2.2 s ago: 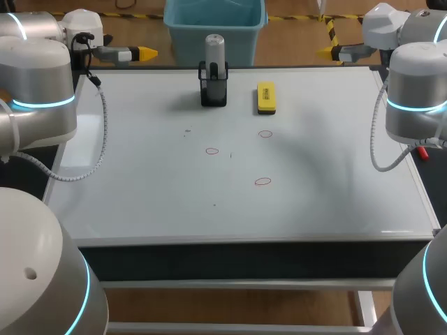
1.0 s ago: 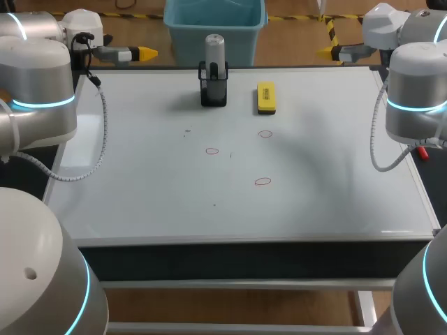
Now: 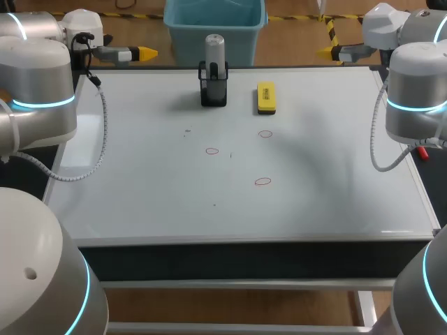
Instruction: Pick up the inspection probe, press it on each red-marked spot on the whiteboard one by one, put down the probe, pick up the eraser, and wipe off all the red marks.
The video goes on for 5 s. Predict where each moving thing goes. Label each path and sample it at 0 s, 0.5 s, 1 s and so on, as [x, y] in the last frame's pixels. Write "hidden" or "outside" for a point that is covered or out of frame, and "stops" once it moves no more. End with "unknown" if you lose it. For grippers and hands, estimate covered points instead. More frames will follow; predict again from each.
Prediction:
robot's left gripper: [131, 44] [131, 44] [131, 44] [142, 44] [155, 37] [172, 40] [191, 43] [204, 46] [215, 47] [222, 46] [225, 48]

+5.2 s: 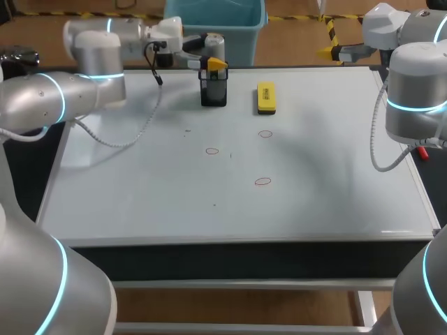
silver inspection probe: [216, 68] [216, 67] [217, 67] [215, 57] [214, 46] [211, 33] [194, 34] [178, 35] [162, 53] [153, 69] [150, 76]
robot's left gripper: [225, 49] [226, 50] [226, 50] [225, 40] [224, 29] [221, 15] outside [187, 11] [169, 33] [159, 49] [157, 59]

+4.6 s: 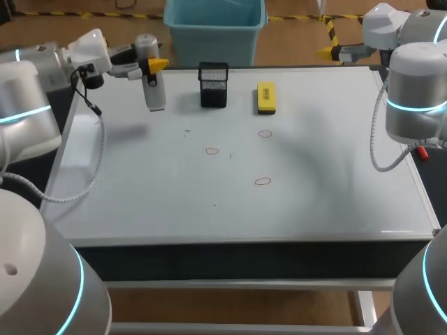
robot's right gripper: [339, 37] [339, 37] [339, 37] [339, 37] [323, 40] [302, 42] [290, 50] [285, 61] [286, 70] [280, 73] [274, 84]

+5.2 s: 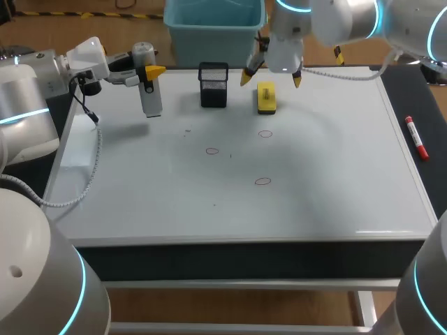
silver inspection probe: [148, 79] [148, 79] [148, 79] [148, 79] [148, 79] [148, 79] [148, 79] [148, 79] [148, 79] [148, 79] [159, 82]
yellow whiteboard eraser: [266, 98] [266, 98] [266, 98] [267, 98] [271, 93] [284, 76] [301, 72] [316, 83] [326, 92] stops
robot's right gripper: [270, 86] [271, 91] [270, 95] [266, 94] [269, 92] [282, 71] [306, 67] [324, 80] [336, 90] stops

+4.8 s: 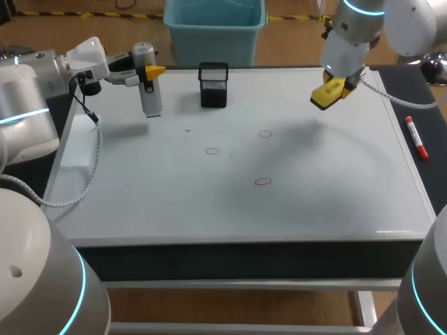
silver inspection probe: [148, 79] [175, 87] [199, 103] [205, 115] [210, 119] [211, 119] [211, 119] [203, 109] [180, 91] [157, 83] [144, 81]
robot's left gripper: [155, 59] [178, 62] [211, 84] [215, 97] [220, 100] [221, 102] [221, 102] [218, 91] [190, 70] [161, 62] [144, 60]

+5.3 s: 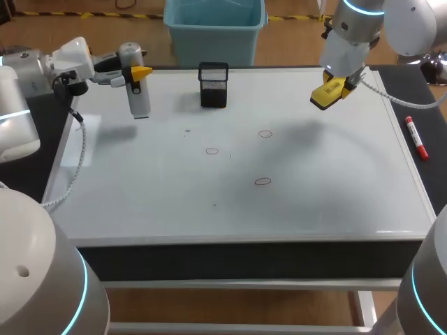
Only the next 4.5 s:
yellow whiteboard eraser: [328, 94] [290, 107] [251, 121] [220, 135] [199, 147] [202, 149] [213, 149] [230, 149] [248, 119] [290, 100]
robot's right gripper: [337, 89] [304, 101] [255, 117] [213, 135] [199, 142] [202, 143] [214, 144] [230, 143] [248, 114] [295, 94]

